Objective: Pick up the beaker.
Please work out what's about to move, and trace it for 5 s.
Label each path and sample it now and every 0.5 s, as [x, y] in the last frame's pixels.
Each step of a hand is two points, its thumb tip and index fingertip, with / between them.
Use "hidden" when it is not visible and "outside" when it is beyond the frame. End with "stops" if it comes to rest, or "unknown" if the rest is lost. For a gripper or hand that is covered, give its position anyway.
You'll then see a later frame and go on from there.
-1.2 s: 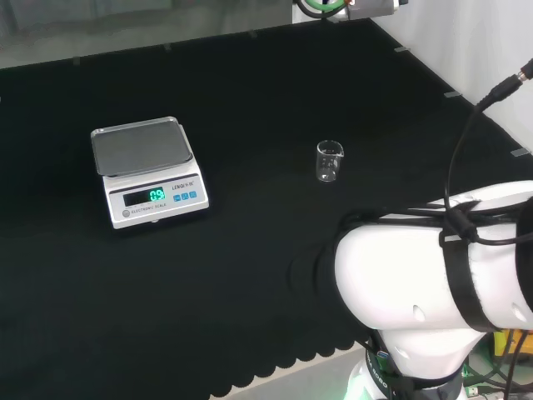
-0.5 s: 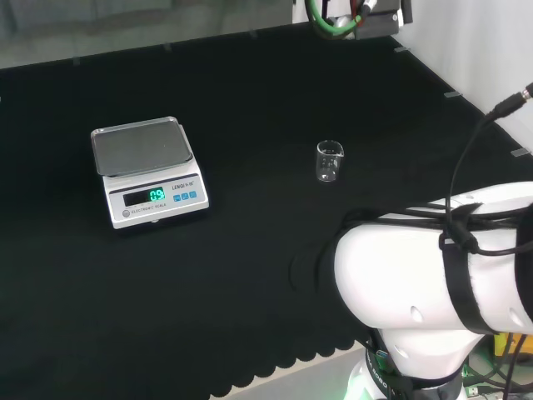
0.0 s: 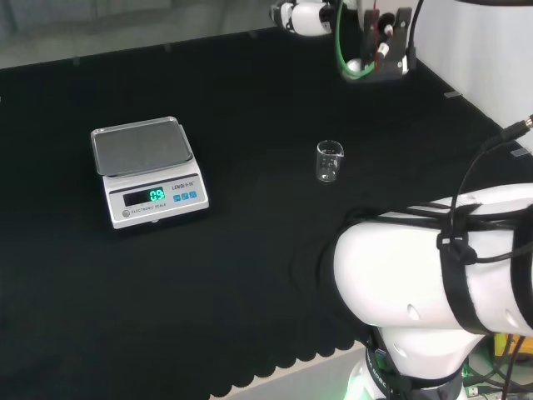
white and black robot hand: [273, 14]/[306, 0] [280, 53]/[308, 17] [286, 88]/[311, 59] [289, 105]/[313, 81] [285, 123]/[309, 99] [288, 132]/[313, 108] [296, 135]/[321, 109] [313, 133]/[336, 109] [336, 131]/[356, 110] [326, 135]/[346, 115] [314, 139]/[334, 120]

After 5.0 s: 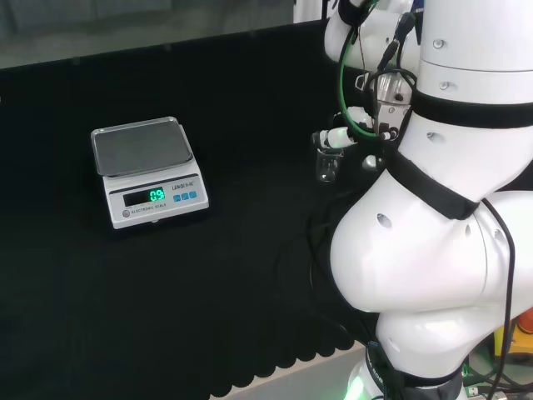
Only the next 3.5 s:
small clear glass beaker: [329, 161] [327, 162] [326, 165] [327, 167] [327, 157] [330, 134] [336, 104] [339, 87]
white and black robot hand: [314, 139]/[334, 120] [310, 152]/[331, 135] [310, 163]/[326, 145] [314, 174]/[325, 151] [316, 167]/[324, 143] [322, 144]/[329, 119] [332, 113]/[340, 85] [336, 96]/[343, 68]

